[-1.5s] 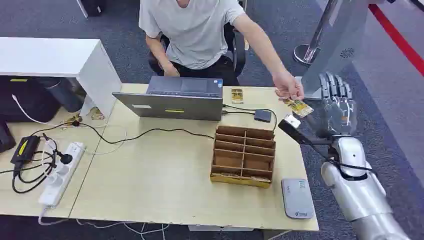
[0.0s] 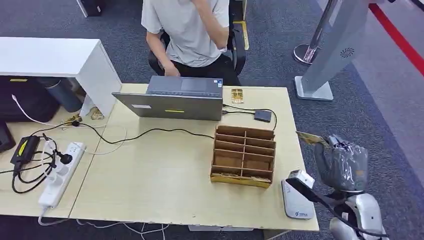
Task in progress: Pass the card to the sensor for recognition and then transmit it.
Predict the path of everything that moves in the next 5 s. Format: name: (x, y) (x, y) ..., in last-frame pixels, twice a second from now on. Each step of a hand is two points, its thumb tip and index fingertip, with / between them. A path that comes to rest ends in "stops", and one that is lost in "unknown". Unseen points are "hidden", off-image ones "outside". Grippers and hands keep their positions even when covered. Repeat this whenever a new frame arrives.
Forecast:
yellow card: (313, 139) (311, 160) (310, 180) (312, 193) (331, 171) (349, 150) (330, 101) (318, 79) (296, 81) (242, 88) (239, 96)
gray card reader: (297, 198) (297, 198) (297, 198) (297, 198) (292, 198) (287, 198) stops
five-fingered robot hand: (318, 145)/(328, 138) (317, 165)/(324, 158) (315, 185)/(319, 178) (317, 197)/(320, 190) (333, 177)/(339, 170) (348, 156)/(358, 151) (332, 108)/(340, 99) (321, 87)/(327, 78) (313, 99)/(320, 80) (312, 104)/(319, 80) (308, 116)/(315, 90)
human hand on the right: (197, 1)/(193, 0) (191, 23)/(188, 24) (185, 45)/(182, 49) (182, 64)/(180, 69) (189, 67)/(186, 72) (196, 71)/(193, 75) (269, 61)/(264, 74) (312, 62)/(304, 73) (297, 75)/(293, 80) (238, 74)/(243, 78) (230, 78)/(236, 85)

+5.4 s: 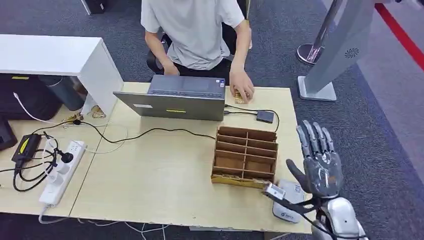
five-fingered robot hand: (288, 160)/(299, 127) (300, 186)/(317, 158) (284, 213)/(289, 176) (271, 224)/(268, 186) (252, 215)/(250, 179) (244, 201)/(245, 164) (250, 195)/(254, 158) (258, 196)/(263, 160) (256, 197)/(261, 161) (254, 195)/(258, 159) (254, 193)/(258, 158)
human hand on the right: (234, 95)/(245, 101) (233, 95)/(243, 102) (231, 92)/(245, 99) outside outside outside outside outside outside outside (178, 40)/(176, 41)

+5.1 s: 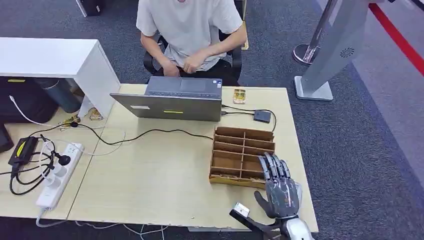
yellow card: (260, 180) (260, 180) (260, 180) (260, 180) (260, 180) (261, 182) (263, 182) (271, 145) (283, 108) (302, 80) (298, 77)
five-fingered robot hand: (256, 192)/(260, 157) (261, 190)/(268, 153) (257, 190)/(263, 154) (253, 192)/(258, 158) (255, 188)/(258, 164) (260, 184)/(260, 178) (264, 184)/(264, 177) (276, 143)/(275, 136) (291, 106)/(290, 99) (303, 83)/(306, 75) (300, 85)/(302, 70)
human hand on the left: (178, 72)/(177, 78) (184, 69)/(182, 77) (186, 68)/(187, 76) (187, 68)/(187, 77) (186, 68)/(187, 77) (185, 68)/(187, 77) (185, 68)/(186, 77) (181, 70)/(180, 77) (179, 71)/(176, 78) stops
human hand on the right: (185, 66)/(186, 72) (195, 71)/(191, 77) (188, 68)/(195, 77) (187, 66)/(195, 77) (186, 65)/(195, 77) (187, 66)/(195, 77) (187, 66)/(195, 77) (192, 62)/(193, 73) (250, 68)/(246, 86) (306, 68)/(296, 87) (301, 73)/(296, 82)

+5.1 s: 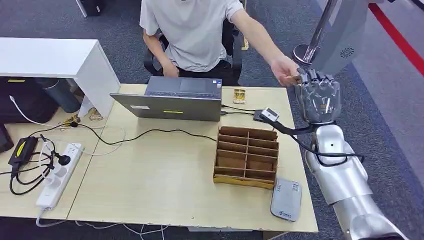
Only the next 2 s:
yellow card: (295, 78) (238, 90) (240, 93) (241, 96) (241, 98)
five-fingered robot hand: (298, 87)/(300, 70) (299, 103)/(305, 65) outside outside outside
human hand on the right: (298, 74)/(295, 82) (240, 83)/(246, 89) (238, 89)/(245, 94) (235, 95)/(244, 100) (234, 98)/(243, 103)

